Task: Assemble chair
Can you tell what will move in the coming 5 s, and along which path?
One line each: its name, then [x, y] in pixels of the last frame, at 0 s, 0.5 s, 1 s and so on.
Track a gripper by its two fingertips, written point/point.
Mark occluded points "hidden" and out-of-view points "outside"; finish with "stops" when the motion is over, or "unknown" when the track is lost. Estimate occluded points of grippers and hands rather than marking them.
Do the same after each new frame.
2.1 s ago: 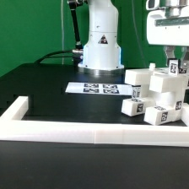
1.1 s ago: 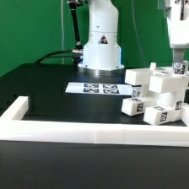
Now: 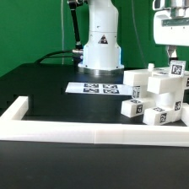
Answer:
gripper: [175, 65]/outside [167, 65]/outside [159, 66]/outside [164, 66]/[186, 68] [168, 67]/[182, 67] [170, 66]/[182, 68] [172, 67]/[182, 68] [175, 67]/[182, 68] [178, 67]/[181, 68] [178, 66]/[183, 69] [175, 67]/outside

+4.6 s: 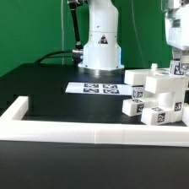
white chair assembly: [162, 93] [162, 93] [162, 93] [162, 93] [163, 93] [163, 93] [165, 93] [167, 93] [170, 93] [170, 92] [169, 91]
white tagged cube nut: [179, 69] [179, 69] [179, 69] [179, 69] [179, 69] [179, 69] [180, 69] [181, 69] [182, 69] [184, 69] [184, 69]
gripper: [178, 66]/[184, 70] [174, 67]/outside [168, 68]/outside [165, 68]/outside [171, 68]/outside [174, 68]/[187, 69] [174, 68]/[187, 69] [176, 68]/[187, 69] [179, 68]/[187, 69] [183, 68]/[187, 69] [184, 68]/[186, 70]

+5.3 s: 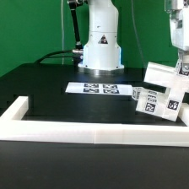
white chair assembly: [169, 91] [167, 91] [172, 88] [172, 88] [172, 88] [172, 88] [172, 88] [168, 89] [164, 91] [159, 93] [159, 93]
white tagged cube nut: [185, 69] [180, 69] hidden hidden hidden hidden hidden hidden hidden [174, 69] [174, 69]
gripper: [184, 68]/[186, 70] [180, 68]/[183, 69] [175, 67]/[185, 71] [172, 65]/[184, 68] [180, 53]/outside [180, 54]/outside [172, 56]/[184, 57] [164, 63]/[177, 65] [158, 63]/[172, 65] [147, 70]/[162, 73] [137, 71]/[152, 74]

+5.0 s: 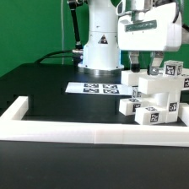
gripper: [137, 71]/[152, 74] [140, 64]/[157, 64] [143, 58]/[164, 57] [139, 59]/[164, 58] [142, 54]/[172, 52] [136, 54]/[164, 53] [129, 62]/[156, 61] [130, 69]/[155, 69] [129, 74]/[153, 74] [129, 77]/[153, 77] [125, 84]/[149, 86]

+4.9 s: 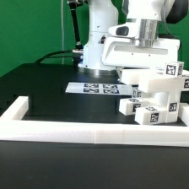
white tagged cube nut: [139, 93] [139, 93] [139, 93] [136, 93] [128, 90] [122, 77] [130, 50] [139, 46] [144, 53] [148, 56] [155, 56]
gripper: [125, 83]/[148, 85] [126, 84]/[149, 86] [123, 90]/[145, 92] [127, 93]/[143, 95] [127, 93]/[137, 94] [113, 78]/[123, 79] [122, 52]/[133, 52] [132, 44]/[144, 44] [137, 53]/[149, 54] [140, 57]/[151, 58] [150, 57]/[161, 57]

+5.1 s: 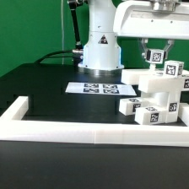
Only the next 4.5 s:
white chair assembly: [159, 93] [158, 93] [157, 94] [156, 94] [156, 95] stops
white tagged cube nut: [156, 56] [153, 59] [150, 61] [148, 62] [146, 63] stops
gripper: [149, 58]/[160, 58] [146, 61]/[157, 61] [144, 61]/[155, 62] [141, 64]/[152, 64] [138, 64]/[149, 65] [138, 64]/[150, 65] [138, 64]/[150, 65] [139, 64]/[150, 65] [140, 64]/[150, 65] [142, 64]/[149, 65]

